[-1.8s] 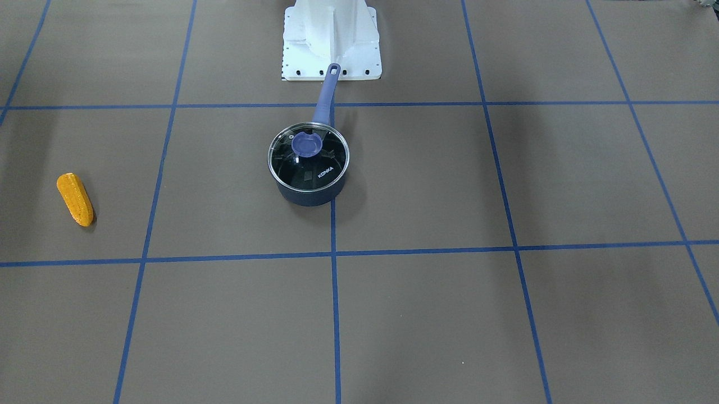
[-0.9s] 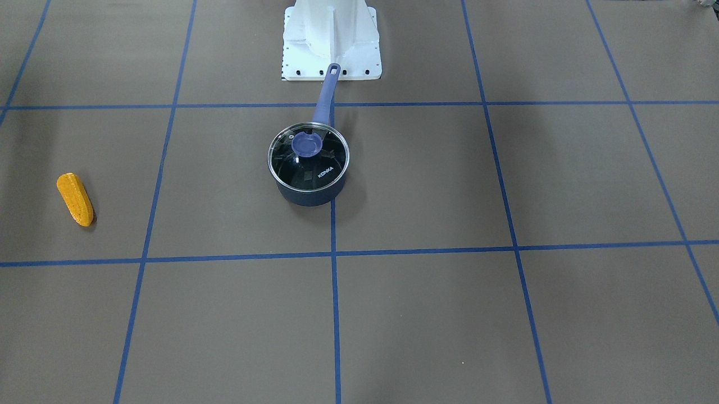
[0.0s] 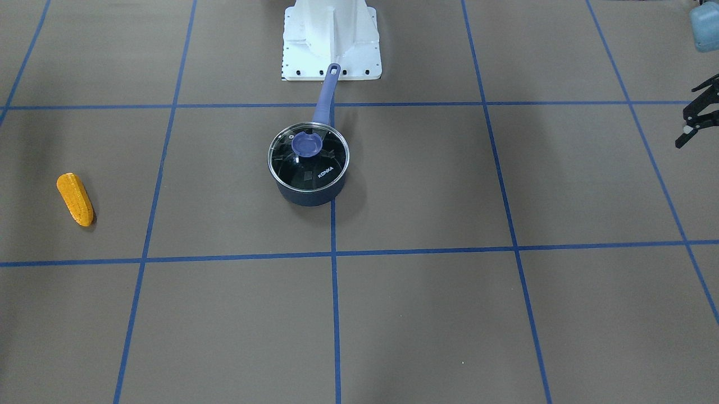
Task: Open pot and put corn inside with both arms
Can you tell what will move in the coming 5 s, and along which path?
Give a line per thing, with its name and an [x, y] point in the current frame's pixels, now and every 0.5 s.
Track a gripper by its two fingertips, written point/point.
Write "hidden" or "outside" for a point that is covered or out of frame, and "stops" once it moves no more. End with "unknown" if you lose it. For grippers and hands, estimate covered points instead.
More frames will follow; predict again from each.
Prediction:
glass lid with blue knob: [309, 156] [309, 156] [309, 156] [309, 156] [309, 156] [309, 156] [310, 154] [311, 150] [313, 145] [372, 138] [462, 130]
robot's left gripper: outside/[679, 147] [630, 181]/[585, 160] [492, 181]/[447, 168] [392, 144]/[347, 134] [344, 138]/[299, 133] [333, 144]/[290, 141] [330, 147]/[288, 145] [326, 152]/[290, 149] [320, 145]/[290, 142] [382, 129]/[352, 122] [501, 116]/[472, 106]

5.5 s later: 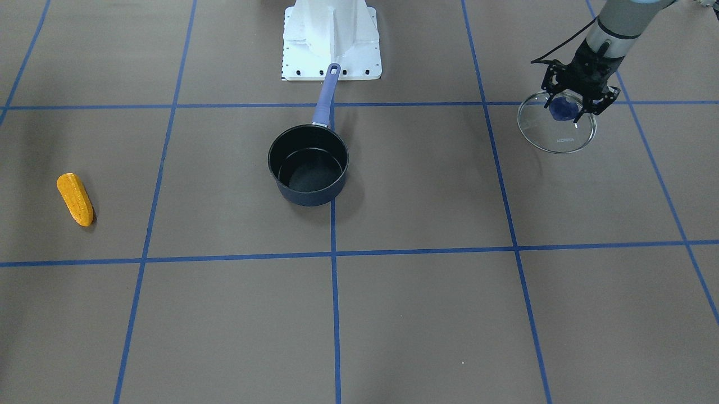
glass lid with blue knob: [556, 121] [558, 128] [561, 136] [563, 143] stops
yellow corn cob: [75, 199] [75, 199] [75, 199] [75, 199] [75, 199] [75, 199] [75, 199] [75, 199] [93, 206] [121, 212] [228, 215]
robot's left gripper: [574, 121]/[549, 109] [585, 138]/[562, 124] [593, 141]/[561, 122] [650, 142]/[610, 126] outside/[706, 110] outside stops
robot's right gripper: outside outside outside outside outside outside [60, 202]/[11, 213] [98, 205]/[55, 218] [97, 210]/[78, 216] [134, 225]/[115, 231] [243, 231]/[226, 232]

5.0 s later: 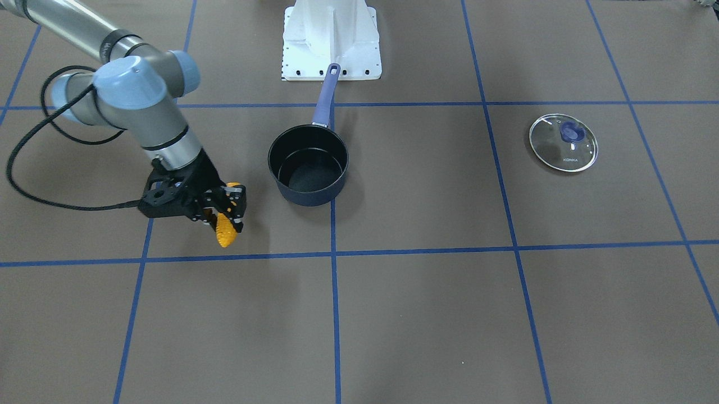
yellow corn cob: [227, 215] [270, 193] [308, 172] [311, 169] [314, 167] [318, 166] stops
robot's right gripper: [240, 232]/[222, 233] [313, 200]/[296, 199] [325, 190]/[291, 188] [294, 210]/[251, 208] [129, 250]/[70, 255] outside outside outside outside outside outside

